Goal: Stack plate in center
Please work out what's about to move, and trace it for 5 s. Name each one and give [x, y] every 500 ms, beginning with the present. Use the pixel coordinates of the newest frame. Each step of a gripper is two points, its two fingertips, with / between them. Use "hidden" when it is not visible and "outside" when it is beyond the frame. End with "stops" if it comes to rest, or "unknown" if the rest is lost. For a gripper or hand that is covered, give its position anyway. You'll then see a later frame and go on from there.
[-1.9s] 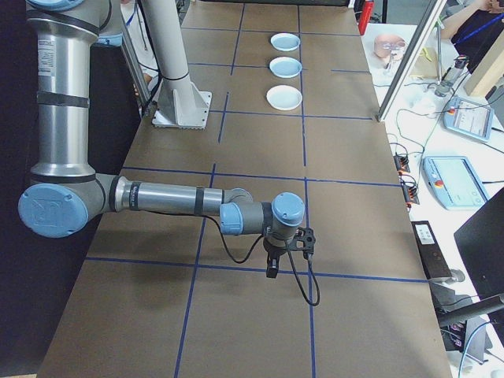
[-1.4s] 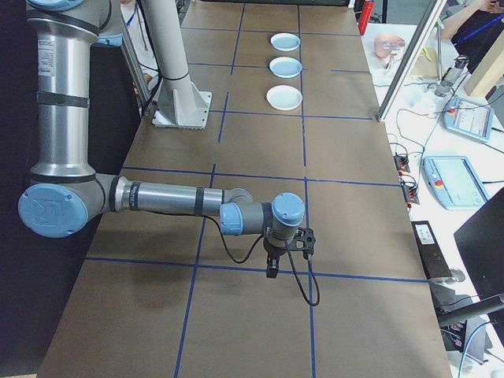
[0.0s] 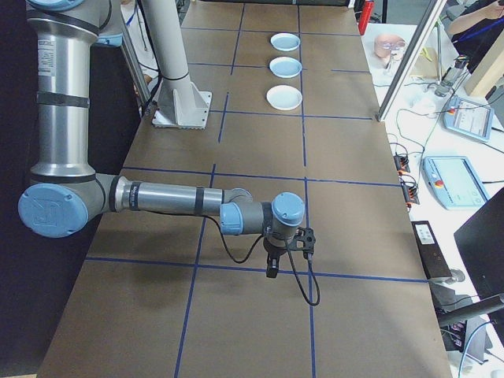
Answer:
light blue plate: [285, 42] [285, 42] [285, 42] [285, 42] [285, 42] [284, 42] [283, 40] [282, 42] [281, 49] [283, 53] [285, 57]
right gripper: outside outside [293, 27]/[293, 24] [289, 32]/[289, 28] [286, 36]/[286, 33] [286, 36]/[286, 34] [285, 33]/[285, 32] [285, 34]/[285, 33] [284, 42]/[284, 40] [286, 46]/[286, 44] [288, 49]/[288, 48]

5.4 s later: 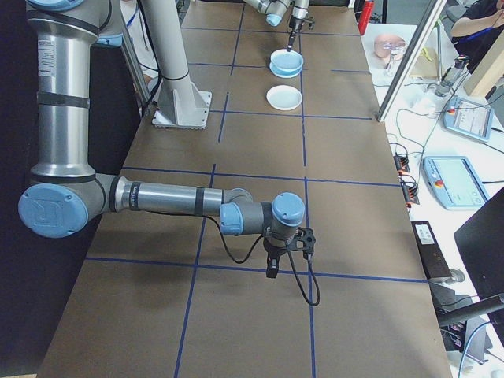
white plate: [284, 98] [284, 98] [284, 98] [284, 98] [284, 98] [284, 98] [284, 98] [285, 98] [285, 98] [291, 85] [293, 68]
right gripper: [289, 52]/[289, 50] [289, 52]/[289, 49] [290, 60]/[290, 56] [291, 68]/[291, 65] [290, 76]/[290, 72] [286, 82]/[286, 78] [283, 88]/[283, 84] [283, 88]/[283, 85] [284, 88]/[284, 86] [290, 76]/[290, 74] [292, 59]/[292, 58]

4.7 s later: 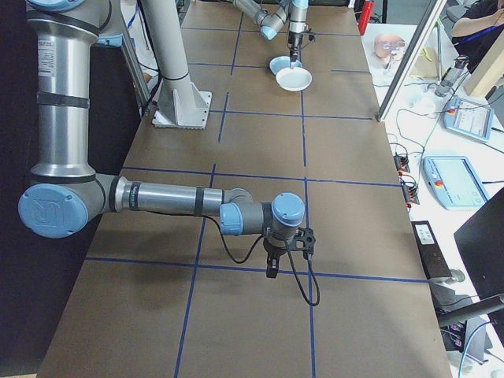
white plate: [294, 79] [293, 62] [292, 58] [291, 61] [289, 63] [288, 64] stops
right gripper: [292, 69]/[292, 68] [292, 53]/[292, 52] [291, 49]/[291, 47] [290, 52]/[290, 50] [289, 54]/[289, 52] [288, 54]/[288, 51] [287, 54]/[287, 51] [287, 45]/[287, 42] [288, 25]/[288, 21] [288, 13]/[288, 10] outside

